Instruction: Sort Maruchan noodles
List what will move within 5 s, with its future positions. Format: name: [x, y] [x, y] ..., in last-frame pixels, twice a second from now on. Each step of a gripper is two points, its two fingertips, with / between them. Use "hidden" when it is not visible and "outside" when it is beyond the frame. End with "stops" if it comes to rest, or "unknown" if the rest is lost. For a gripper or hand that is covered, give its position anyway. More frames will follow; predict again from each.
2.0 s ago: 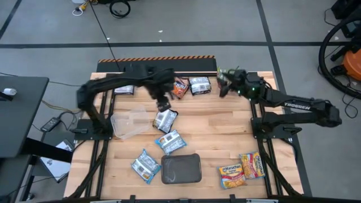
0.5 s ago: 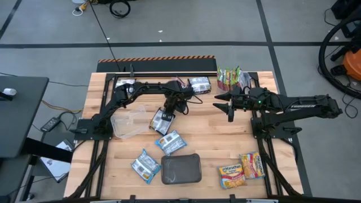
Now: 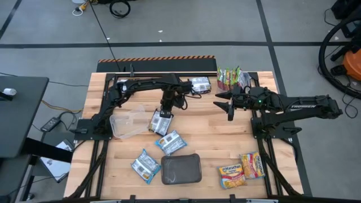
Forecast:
black and white snack packet: [161, 122] [161, 122] [159, 125] [164, 119] [169, 112] [153, 111] [128, 120] [119, 125] [119, 131] stops
robot's left gripper: [165, 113]/[165, 113] [162, 111]/[161, 116] [159, 117]/[158, 122] [158, 117]/[158, 118] [164, 105]/[164, 105] [146, 107]/[146, 107] [120, 118]/[120, 118] [113, 121]/[113, 121] [112, 130]/[116, 131] [118, 124]/[123, 126] [134, 86]/[139, 86]
robot's right gripper: [213, 102]/[215, 96] [214, 103]/[215, 97] [214, 103]/[215, 97] [214, 103]/[215, 97] [213, 103]/[215, 97] [213, 100]/[215, 93] [204, 104]/[206, 96] [196, 109]/[197, 102] [194, 113]/[195, 106] [194, 113]/[195, 105] [198, 107]/[199, 99]

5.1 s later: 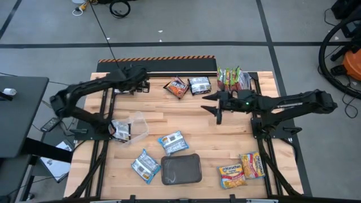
black and white snack packet: [124, 87] [125, 87] [126, 86] [129, 87] [133, 98] [134, 112] [140, 118] [143, 120] stops
robot's left gripper: [133, 86]/[139, 87] [130, 84]/[136, 87] [127, 86]/[132, 89] [135, 88]/[135, 88] [135, 95]/[135, 95] [130, 114]/[131, 113] [139, 124]/[140, 123] [141, 122]/[142, 121] [140, 118]/[144, 117] [137, 110]/[141, 111] [137, 108]/[141, 109]
robot's right gripper: [201, 106]/[202, 98] [207, 107]/[209, 98] [207, 107]/[209, 99] [207, 108]/[209, 99] [207, 107]/[209, 99] [207, 106]/[209, 99] [207, 108]/[209, 102] [205, 111]/[207, 105] [188, 108]/[190, 100] [184, 98]/[182, 90] [181, 100]/[179, 94]

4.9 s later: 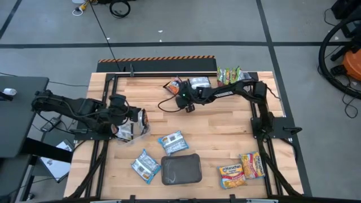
orange and black snack packet: [177, 88] [175, 87] [173, 83] [174, 80] [169, 82] [169, 84] [169, 86] [163, 93] [148, 105] [133, 118] [137, 120]
robot's left gripper: [137, 108]/[141, 109] [138, 107]/[142, 109] [139, 97]/[142, 101] [152, 88]/[160, 94] [166, 89]/[173, 96] [166, 89]/[174, 95] [167, 97]/[170, 100] [160, 98]/[161, 100] [125, 118]/[125, 118] [127, 125]/[127, 125] [140, 124]/[141, 124]
robot's right gripper: [181, 99]/[179, 93] [178, 97]/[178, 96] [177, 82]/[178, 82] [177, 74]/[177, 74] [170, 83]/[171, 83] [169, 84]/[169, 84] [166, 90]/[166, 90] [167, 87]/[170, 83] [178, 83]/[182, 77] [178, 85]/[182, 79] [180, 88]/[184, 82]

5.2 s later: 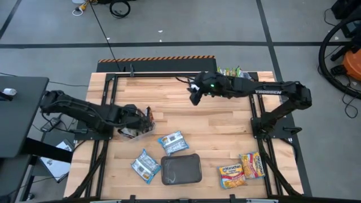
black and white snack packet: [200, 85] [200, 85] [200, 85] [198, 86] [179, 93] [172, 110] [174, 114] stops
robot's left gripper: [140, 123]/[142, 123] [143, 120]/[147, 120] [138, 121]/[142, 122] [131, 121]/[135, 125] [149, 108]/[152, 112] [163, 104]/[163, 111] [167, 110]/[167, 117] [166, 106]/[166, 113] [169, 108]/[169, 117] [170, 103]/[171, 116] [173, 107]/[173, 117]
robot's right gripper: [187, 89]/[192, 83] [192, 91]/[196, 86] [191, 88]/[194, 84] [191, 87]/[191, 87] [176, 87]/[177, 87] [171, 107]/[171, 107] [173, 111]/[173, 110] stops

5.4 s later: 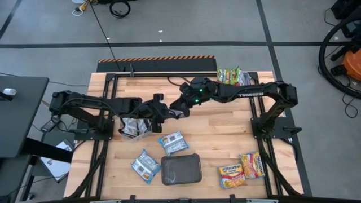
black and white snack packet: [176, 113] [158, 113] [141, 114] [139, 114] [143, 119] [141, 120] [140, 120] [140, 121] [141, 121] stops
robot's left gripper: [171, 110]/[171, 115] [141, 108]/[144, 112] [127, 115]/[132, 115] [136, 117]/[140, 115] [137, 124]/[142, 121] [134, 123]/[143, 118] [121, 123]/[132, 122] [121, 125]/[131, 124] [128, 127]/[132, 126] [127, 124]/[128, 124] [133, 122]/[136, 121]
robot's right gripper: [170, 109]/[170, 106] [181, 87]/[183, 83] [179, 88]/[181, 83] [180, 99]/[181, 94] [181, 104]/[182, 99] stops

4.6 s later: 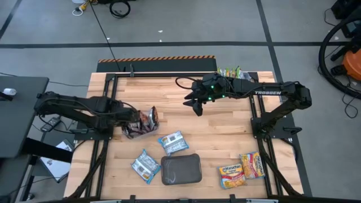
black and white snack packet: [130, 129] [131, 128] hidden hidden hidden hidden hidden hidden hidden hidden [121, 117]
light blue snack packet: [173, 143] [173, 143] [173, 143] [172, 143] [167, 144] [168, 134] [172, 145] [177, 161] [177, 169] [174, 171] [170, 173]
robot's left gripper: [127, 123]/[128, 123] [131, 121]/[135, 121] [143, 115]/[147, 118] [139, 128]/[143, 131] [124, 123]/[128, 128] [138, 118]/[141, 123] [142, 112]/[144, 118] [147, 128]/[148, 133] [137, 138]/[136, 144] [139, 139]/[139, 144] [139, 139]/[140, 145]
robot's right gripper: [183, 104]/[184, 99] [182, 106]/[183, 101] [182, 131]/[182, 126] [184, 146]/[187, 142] [176, 144]/[179, 142] [173, 137]/[173, 137] [176, 135]/[176, 135] [180, 158]/[180, 158] [178, 169]/[178, 168] [169, 175]/[169, 175] [167, 172]/[166, 171]

